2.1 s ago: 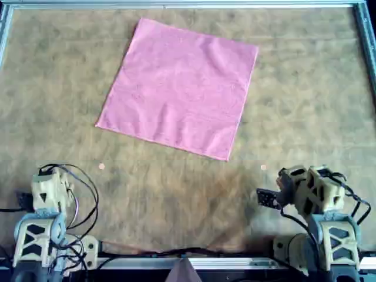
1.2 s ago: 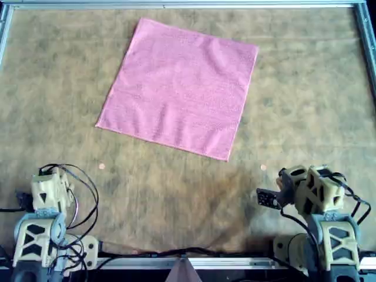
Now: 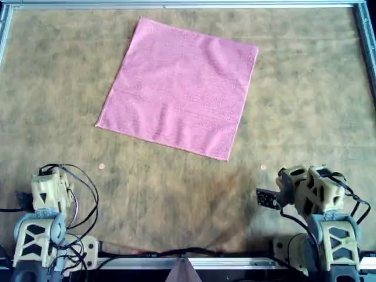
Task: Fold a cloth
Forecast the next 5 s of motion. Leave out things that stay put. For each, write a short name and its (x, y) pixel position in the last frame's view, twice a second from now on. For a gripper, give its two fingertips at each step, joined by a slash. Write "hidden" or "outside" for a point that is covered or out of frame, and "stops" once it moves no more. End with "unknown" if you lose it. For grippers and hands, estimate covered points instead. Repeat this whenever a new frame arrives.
left gripper: (69, 186)/(68, 181) (72, 178)/(71, 173) (75, 170)/(74, 165) (73, 156)/(72, 151) (68, 139)/(66, 133) (67, 126)/(65, 119) (86, 135)/(84, 126) (98, 138)/(96, 128) (101, 133)/(100, 123) (104, 128)/(103, 117) (106, 124)/(105, 116)
right gripper: (277, 180)/(279, 173) (271, 175)/(272, 168) (264, 170)/(265, 163) (265, 160)/(267, 153) (270, 147)/(274, 141) (270, 139)/(273, 132) (243, 151)/(242, 142) (226, 157)/(223, 147) (224, 155)/(221, 145) (222, 154)/(218, 143) (221, 152)/(218, 145)

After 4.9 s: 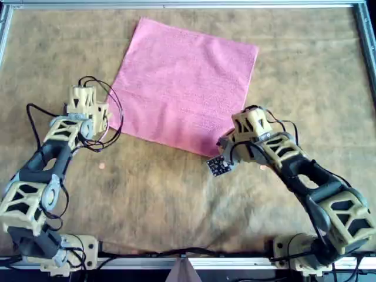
pink cloth: (180, 89) (180, 89) (179, 90) (178, 98) (177, 106) (177, 106) (177, 93) (177, 82) (177, 78) stops
left gripper: (106, 125)/(105, 116) (106, 122)/(105, 119) (106, 123)/(105, 120) (109, 140)/(108, 137) (112, 157)/(110, 154) (112, 156)/(110, 153) (119, 115)/(118, 112) (125, 77)/(124, 74) (126, 67)/(125, 63) (116, 65)/(115, 60) (114, 64)/(113, 56)
right gripper: (221, 152)/(218, 144) (220, 150)/(219, 147) (220, 151)/(219, 147) (229, 155)/(229, 152) (239, 160)/(239, 156) (239, 155)/(239, 151) (227, 109)/(227, 105) (231, 72)/(231, 68) (237, 65)/(237, 62) (240, 60)/(242, 55) (244, 55)/(245, 46)

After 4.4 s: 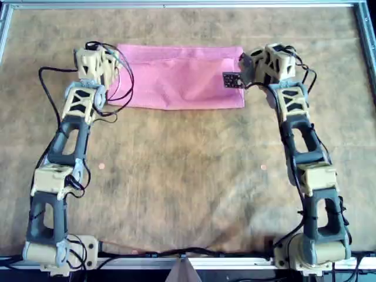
left gripper: (116, 65)/(115, 61) (115, 64)/(113, 57) (113, 63)/(112, 53) (98, 73)/(96, 62) (67, 125)/(60, 107) (75, 155)/(68, 139) (87, 161)/(81, 147) (89, 169)/(85, 156) (93, 148)/(90, 135) (104, 125)/(102, 113) (114, 108)/(113, 96)
right gripper: (240, 61)/(241, 56) (244, 56)/(245, 48) (247, 50)/(249, 40) (258, 60)/(259, 49) (288, 90)/(291, 73) (282, 137)/(285, 124) (266, 154)/(269, 143) (266, 153)/(269, 142) (262, 133)/(265, 120) (250, 121)/(251, 109) (240, 112)/(239, 102)

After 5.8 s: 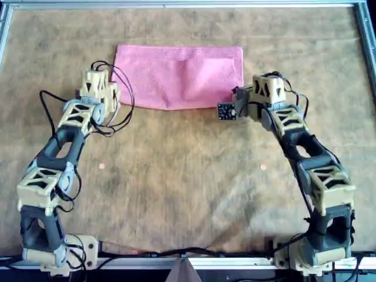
pink cloth: (177, 78) (177, 78) (177, 80) (177, 82) (181, 94) (181, 106) (178, 118) (178, 124) stops
left gripper: (118, 99)/(116, 88) (118, 97)/(117, 93) (116, 101)/(115, 97) (114, 105)/(113, 101) (118, 117)/(117, 114) (117, 130)/(116, 126) (114, 143)/(113, 139) (111, 151)/(109, 145) (108, 157)/(105, 147) (104, 159)/(100, 148) (100, 158)/(95, 147)
right gripper: (233, 100)/(233, 90) (231, 99)/(233, 95) (234, 102)/(236, 98) (237, 105)/(239, 101) (241, 117)/(242, 113) (241, 130)/(242, 127) (238, 145)/(239, 141) (241, 154)/(242, 148) (247, 159)/(249, 150) (254, 164)/(256, 153) (260, 167)/(264, 158)

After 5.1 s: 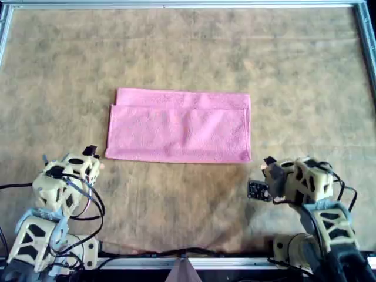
pink cloth: (179, 126) (179, 126) (179, 126) (179, 126) (179, 126) (179, 126) (179, 126) (169, 124) (158, 122) (149, 122) (145, 123)
left gripper: (99, 157)/(93, 146) (100, 159)/(94, 148) (100, 161)/(95, 150) (100, 163)/(95, 152) stops
right gripper: (261, 168)/(266, 159) (260, 168)/(262, 158) (259, 167)/(259, 157) (257, 167)/(256, 157) (246, 163)/(244, 154) (240, 156)/(240, 152) (241, 150)/(241, 147) (209, 137)/(209, 133) (170, 122)/(170, 118) (139, 118)/(139, 114) (121, 132)/(121, 128)

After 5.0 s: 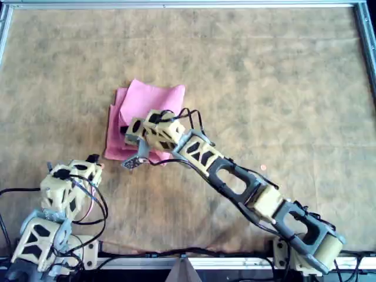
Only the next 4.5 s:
left gripper: (101, 165)/(96, 155) (101, 165)/(96, 155) (101, 165)/(96, 155) (101, 165)/(96, 155) (101, 165)/(96, 155) (101, 163)/(95, 153) (97, 164)/(92, 154) (91, 166)/(87, 157) (86, 169)/(83, 159) (81, 174)/(79, 166)
right gripper: (121, 132)/(121, 128) (116, 127)/(116, 123) (115, 126)/(114, 119) (128, 121)/(127, 113) (166, 117)/(165, 107) (216, 113)/(217, 99) (245, 123)/(247, 110) (266, 138)/(269, 128) (288, 154)/(291, 146) (290, 154)/(292, 146)

